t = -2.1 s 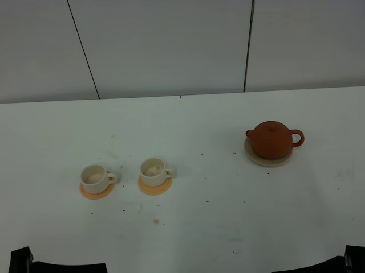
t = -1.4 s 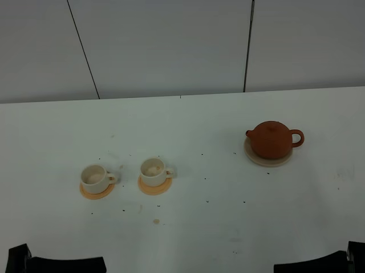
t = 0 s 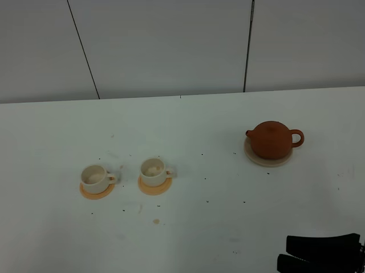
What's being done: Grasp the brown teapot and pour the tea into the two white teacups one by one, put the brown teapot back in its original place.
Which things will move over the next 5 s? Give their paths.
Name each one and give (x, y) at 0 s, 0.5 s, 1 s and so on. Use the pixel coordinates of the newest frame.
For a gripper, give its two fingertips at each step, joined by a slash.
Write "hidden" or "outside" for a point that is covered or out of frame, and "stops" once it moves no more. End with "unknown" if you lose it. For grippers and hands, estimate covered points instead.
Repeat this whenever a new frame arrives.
right gripper: (287, 244)/(278, 263) (287, 242)/(278, 261) (300, 228)/(288, 242) (281, 168)/(266, 180) (266, 121)/(256, 131) (276, 109)/(268, 120) (283, 112)/(275, 122) (289, 114)/(282, 125) (283, 103)/(277, 111) (284, 98)/(278, 106) (305, 111)/(299, 123)

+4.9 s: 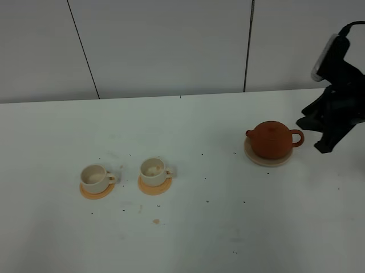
right gripper: (302, 111)/(297, 123) (317, 110)/(312, 121) (331, 108)/(326, 120) (336, 109)/(332, 121) (330, 109)/(329, 121) (327, 96)/(327, 109) (314, 115)/(317, 131) (308, 115)/(312, 131) (298, 121)/(303, 137) (294, 124)/(299, 140) (292, 126)/(296, 142)

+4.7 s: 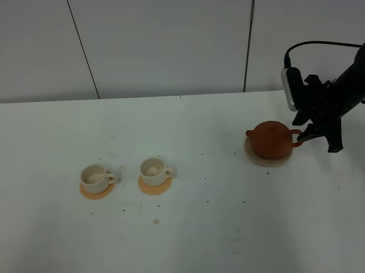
right gripper: (293, 124)/(298, 139) (291, 128)/(295, 144) (291, 128)/(294, 143) (290, 128)/(294, 143) (288, 128)/(292, 142) (287, 130)/(291, 142) (288, 132)/(291, 142) (289, 134)/(291, 142) (288, 134)/(291, 142) (287, 133)/(290, 140) (286, 132)/(288, 140)

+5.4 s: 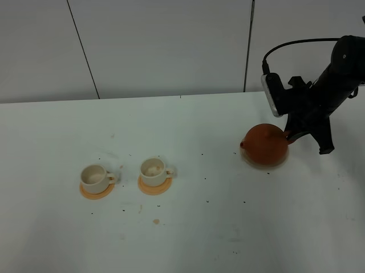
brown teapot: (266, 144) (257, 135) (242, 142) (224, 121) (191, 133) (156, 139) (135, 152) (126, 163) (121, 169) (116, 174) (116, 181)
right gripper: (285, 132)/(287, 139) (275, 122)/(278, 129) (262, 130)/(265, 138) (246, 116)/(248, 123) (212, 126)/(215, 133) (179, 133)/(181, 140) (157, 146)/(160, 153) (149, 157)/(151, 164) (143, 162)/(146, 169) (138, 167)/(141, 174) (138, 174)/(141, 180)

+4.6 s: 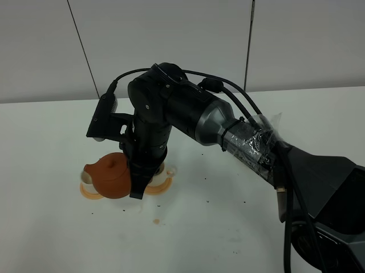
brown teapot: (115, 175) (117, 182) (116, 184) (114, 165) (113, 150) (115, 146) (119, 142) (120, 142) (114, 150) (117, 146) (118, 144)
right gripper: (137, 168)/(140, 175) (139, 175)/(142, 182) (138, 176)/(141, 183) (137, 157)/(140, 164) (137, 143)/(140, 149) (138, 138)/(140, 145) (142, 132)/(145, 138) (142, 130)/(145, 136) (136, 137)/(139, 143) (137, 131)/(141, 137) (138, 129)/(142, 135)

